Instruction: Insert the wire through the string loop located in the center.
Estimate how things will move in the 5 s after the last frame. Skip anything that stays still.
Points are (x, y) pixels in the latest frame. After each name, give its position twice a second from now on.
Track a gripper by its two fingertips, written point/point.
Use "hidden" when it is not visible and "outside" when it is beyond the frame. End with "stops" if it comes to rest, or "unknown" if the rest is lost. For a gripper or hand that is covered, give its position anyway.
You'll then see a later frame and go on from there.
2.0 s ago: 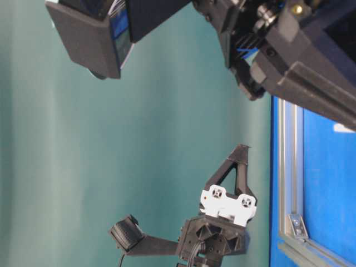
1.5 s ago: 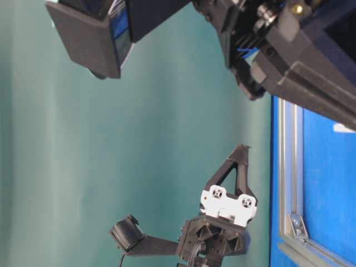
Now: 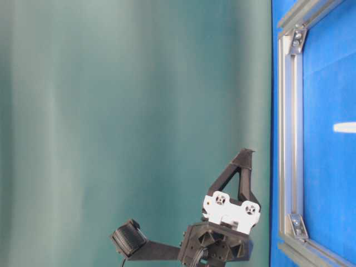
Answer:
black wire with USB plug: hidden hidden (346, 83) (346, 83) (346, 83) (346, 83) (346, 85) (347, 101) (353, 154) hidden hidden
left gripper: (250, 150)/(253, 151) (250, 150)/(253, 152) (251, 151)/(254, 152) (251, 151)/(254, 152) (251, 151)/(254, 152) (251, 151)/(254, 152) (252, 151)/(255, 152) (254, 152)/(256, 154) (254, 153)/(257, 155) (253, 154)/(256, 156) (272, 157)/(276, 160)
right gripper: outside outside (343, 42)/(348, 41) (343, 42)/(348, 41) (343, 42)/(348, 41) (343, 42)/(348, 41) (343, 44)/(348, 42) (344, 59)/(349, 57) (354, 111)/(355, 109) (355, 121)/(355, 120) (355, 122)/(355, 121)

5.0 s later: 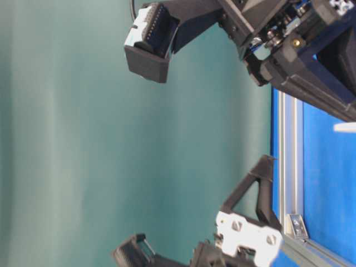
left gripper: (270, 156)/(274, 159) (316, 180)/(323, 184) (335, 188)/(345, 195) (333, 180)/(352, 188) (342, 172)/(355, 181) (355, 167)/(355, 176) (355, 165)/(355, 174) (355, 165)/(355, 174) (355, 163)/(355, 170) (355, 159)/(355, 164) (355, 160)/(355, 162)

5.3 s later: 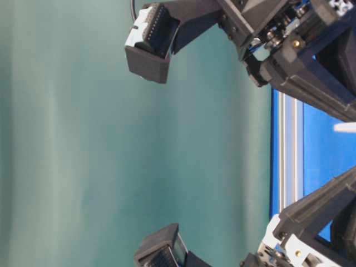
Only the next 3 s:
black wire with USB plug: hidden hidden (354, 178) (352, 201) (349, 238) (352, 248) hidden
left gripper: (355, 160)/(355, 162) (355, 160)/(355, 162) (355, 197)/(355, 200) outside outside outside outside
right gripper: (355, 122)/(355, 121) (353, 124)/(355, 113) (350, 123)/(355, 105) (349, 122)/(355, 104) (347, 122)/(355, 105) (352, 120)/(355, 99) (352, 121)/(355, 102)

